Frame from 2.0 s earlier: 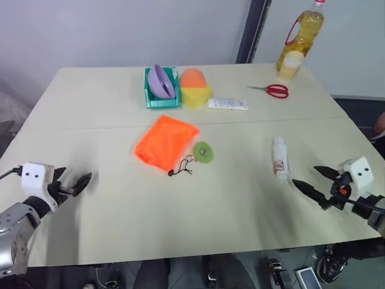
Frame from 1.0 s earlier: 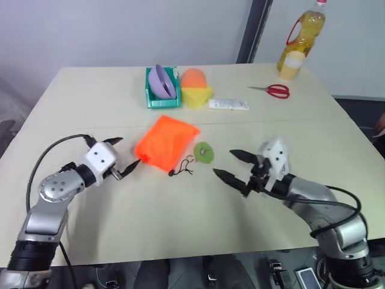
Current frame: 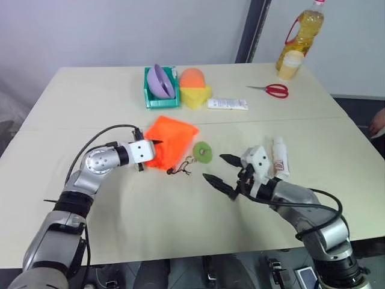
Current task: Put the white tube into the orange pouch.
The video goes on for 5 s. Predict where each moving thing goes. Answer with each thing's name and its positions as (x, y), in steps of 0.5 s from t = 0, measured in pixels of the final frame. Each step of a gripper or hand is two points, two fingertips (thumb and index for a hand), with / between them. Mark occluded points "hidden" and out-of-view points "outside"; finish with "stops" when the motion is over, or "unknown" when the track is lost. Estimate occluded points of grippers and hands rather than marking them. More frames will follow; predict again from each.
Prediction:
orange drawstring pouch: (168, 143) (170, 142) (172, 141) (176, 141) (180, 141) stops
white tube with red label: (280, 157) (279, 157) (279, 157) (281, 157) (277, 154) (275, 148) (227, 153) (200, 166) (201, 161) (187, 159) (187, 146)
left gripper: (163, 141)/(158, 157) (166, 138)/(161, 151) (169, 135)/(165, 146) (178, 131)/(177, 141) (186, 132)/(188, 140) (183, 131)/(185, 139) (180, 132)/(185, 137) (182, 135)/(186, 141) (191, 144)/(194, 147) stops
right gripper: (219, 155)/(202, 174) (216, 150)/(200, 170) (214, 145)/(199, 166) (244, 143)/(226, 159) (283, 149)/(269, 156) (282, 152)/(269, 160) (240, 157)/(227, 169) (213, 167)/(202, 181) (216, 166)/(206, 176) (198, 163)/(187, 172) (198, 146)/(189, 153)
human hand: (372, 126)/(369, 134) (364, 121)/(360, 125) (356, 116)/(350, 117) (363, 121)/(356, 123) (371, 124)/(368, 132) (375, 130)/(372, 138) (371, 129)/(368, 137) stops

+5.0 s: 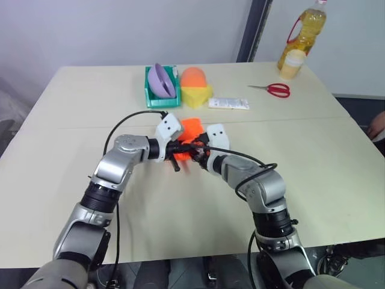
orange drawstring pouch: (182, 139) (183, 139) (178, 139) (172, 139) (166, 140) (165, 141) (164, 141) (165, 142) (167, 142) stops
white tube with red label: (187, 146) (185, 147) (180, 145) (174, 144) (168, 142) (166, 144) (166, 144) (167, 144) (168, 144) hidden hidden
green kiwi slice charm: hidden (206, 151) (206, 151) (205, 150) (206, 150) (205, 149) (205, 149) (215, 152) (233, 156) (238, 159) (242, 162)
left gripper: (193, 145)/(196, 147) (185, 144)/(188, 147) (182, 146)/(186, 148) (180, 147)/(182, 149) (176, 149)/(178, 151) (167, 152)/(170, 154) (164, 150)/(171, 158) (156, 140)/(169, 158) (158, 136)/(170, 152) (176, 144)/(183, 156) (194, 152)/(195, 161)
right gripper: (198, 146)/(189, 153) (215, 151)/(196, 167) (210, 161)/(199, 172) (207, 160)/(200, 167) (210, 156)/(200, 166) (209, 149)/(202, 159) (207, 150)/(201, 159) (217, 154)/(212, 161) (237, 159)/(232, 164) (241, 162)/(237, 167) (246, 166)/(241, 171)

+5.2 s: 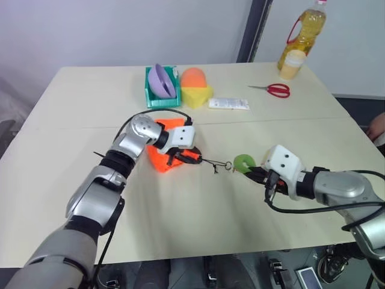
green kiwi slice charm: (244, 164) (244, 164) (243, 163) (243, 161) (244, 159) (243, 158) (241, 155) (246, 162) stops
left gripper: (202, 155)/(200, 163) (203, 152)/(200, 169) (202, 156)/(201, 165) (202, 158)/(200, 164) (202, 158)/(199, 169) (203, 152)/(199, 171) (203, 152)/(200, 172) (204, 152)/(201, 172) (203, 155)/(200, 170) (204, 157)/(201, 167) (204, 159)/(203, 164)
right gripper: (248, 167)/(243, 173) (248, 167)/(243, 173) (247, 166)/(242, 172) (247, 164)/(242, 170) (248, 163)/(243, 169) (247, 161)/(241, 167) (248, 157)/(239, 162) (253, 164)/(244, 168) (253, 164)/(244, 168) (252, 165)/(243, 169) (251, 166)/(242, 170)

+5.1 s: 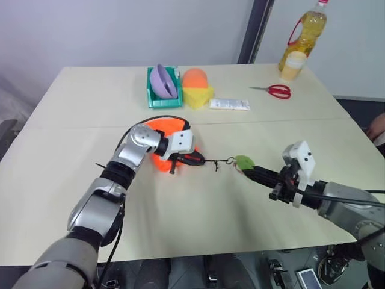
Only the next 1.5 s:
orange drawstring pouch: (170, 143) (163, 139) stops
green kiwi slice charm: (244, 163) (249, 164) (248, 163) (220, 208)
left gripper: (205, 159)/(203, 164) (178, 155)/(176, 159) (163, 158)/(162, 163) (139, 138)/(153, 155)
right gripper: (251, 166)/(242, 170) (257, 166)/(247, 170) (257, 164)/(248, 169) (253, 162)/(239, 182)

